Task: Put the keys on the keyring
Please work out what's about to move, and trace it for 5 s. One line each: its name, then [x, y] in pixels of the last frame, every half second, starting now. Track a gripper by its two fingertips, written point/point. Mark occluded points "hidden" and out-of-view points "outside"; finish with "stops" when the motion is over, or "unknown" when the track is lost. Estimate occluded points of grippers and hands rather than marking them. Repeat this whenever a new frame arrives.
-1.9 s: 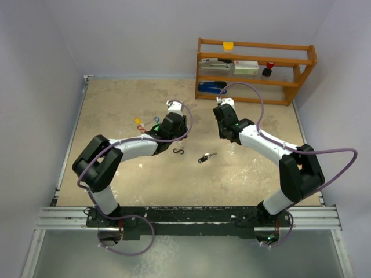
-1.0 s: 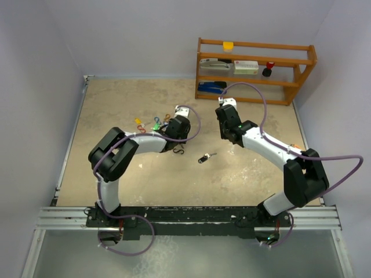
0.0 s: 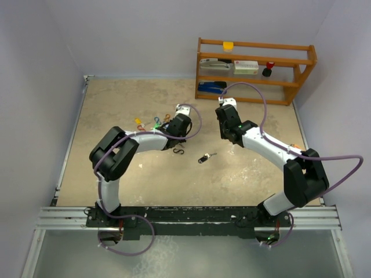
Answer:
key with red tag: [181, 141] hidden [187, 133] [195, 133] [195, 133] [196, 133] [196, 134] stops
teal S-shaped clip: hidden hidden hidden [208, 134] [201, 134] stops
robot's left gripper: [179, 134]/[182, 135] [180, 122]/[183, 122] [186, 122]/[189, 123] [195, 120]/[198, 120] [197, 121]/[200, 121] [197, 121]/[200, 121] [197, 122]/[199, 123] stops
robot's right gripper: [228, 131]/[228, 131] [227, 131]/[227, 131] [221, 131]/[221, 131] [209, 133]/[209, 133] [201, 133]/[201, 133] stops

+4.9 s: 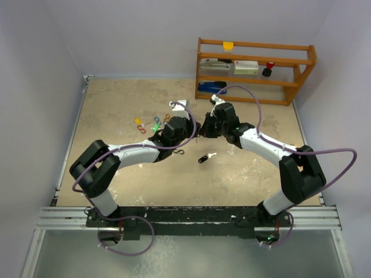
key with red tag: [197, 136] [198, 136] [198, 136] [198, 136] [198, 136] [200, 134] [200, 135] [208, 138] [204, 131] [188, 125] [184, 129]
teal S-shaped clip: [199, 134] [199, 134] [199, 134] [200, 134] [200, 134] [202, 132] [202, 131] [205, 128] [201, 126] [187, 122] [181, 123]
robot's left gripper: [197, 125]/[200, 125] [198, 125]/[201, 125] [198, 125]/[201, 125] [198, 125]/[201, 125] [199, 125]/[202, 125] [199, 128]/[202, 128] [197, 128]/[201, 128] [191, 126]/[197, 126] [167, 120]/[177, 117] [164, 124]/[173, 121] [162, 125]/[171, 121]
robot's right gripper: [200, 132]/[200, 132] [199, 132]/[199, 132] [200, 132]/[200, 132] [200, 132]/[200, 132] [200, 132]/[200, 132] [201, 131]/[201, 131] [201, 131]/[201, 131] [206, 128]/[206, 128] [203, 125]/[203, 125] [189, 120]/[189, 120] [182, 123]/[182, 123]

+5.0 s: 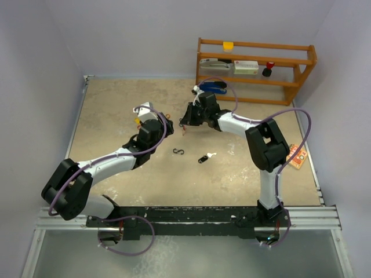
robot's left gripper: [162, 125]/[171, 121] [162, 125]/[171, 122] [161, 126]/[170, 123] [161, 126]/[171, 123] [168, 134]/[178, 131] [163, 130]/[172, 127] [148, 129]/[157, 124] [145, 130]/[154, 124] stops
robot's right gripper: [181, 122]/[182, 122] [179, 123]/[181, 123] [176, 121]/[180, 122] [179, 123]/[187, 124] [196, 131]/[207, 130] [183, 147]/[192, 141] [177, 150]/[184, 143] [177, 152]/[182, 146] [178, 152]/[182, 148] [177, 152]/[181, 147] [178, 149]/[179, 148]

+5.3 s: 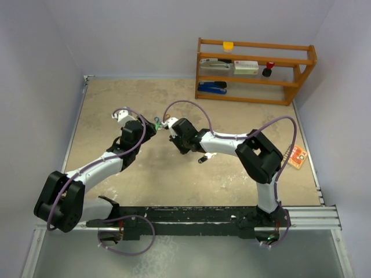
key with black tag: [206, 158] [206, 158] [206, 158] [206, 158] hidden hidden hidden [201, 152] hidden [192, 148] [192, 148]
robot's left gripper: [145, 130]/[154, 125] [158, 133]/[167, 129] [184, 139]/[194, 139] [199, 147]/[210, 152] [198, 155]/[208, 161] [197, 154]/[206, 160] [197, 153]/[203, 156] [192, 149]/[196, 151] [181, 147]/[189, 149] [184, 143]/[193, 146] [184, 144]/[194, 147]
robot's right gripper: [181, 148]/[182, 147] [196, 139]/[197, 139] [221, 126]/[222, 126] [222, 125]/[223, 125] [222, 126]/[223, 126] [222, 126]/[223, 126] [222, 124]/[223, 124] [222, 125]/[223, 125] stops

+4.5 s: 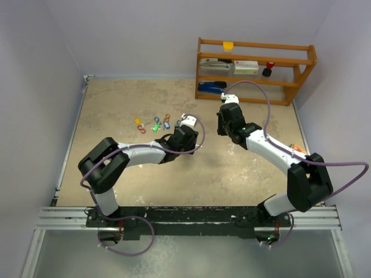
robot's left gripper: [184, 142]/[193, 145] [185, 144]/[194, 147] [188, 142]/[196, 144] [190, 141]/[197, 143] [191, 140]/[194, 141] [192, 141]/[193, 141] [189, 139]/[189, 139] [190, 134]/[190, 135] [183, 138]/[188, 139] [185, 141]/[189, 141] [187, 141]/[191, 142]

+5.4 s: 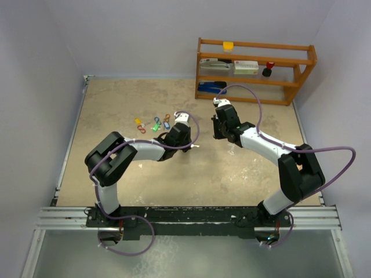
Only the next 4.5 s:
robot's left gripper: [188, 141]/[191, 141] [189, 141]/[191, 141] [190, 141]/[190, 141] [189, 142]/[189, 142] [191, 139]/[191, 139] [180, 137]/[185, 137] [166, 136]/[171, 135] [156, 138]/[164, 135] [150, 137]/[158, 133] [148, 138]/[157, 134]
robot's right gripper: [216, 132]/[217, 132] [216, 132]/[217, 132] [216, 132]/[217, 132] [216, 132]/[217, 132] [215, 133]/[216, 133] [205, 134]/[206, 134] [194, 138]/[194, 138] [191, 141]/[192, 140] stops

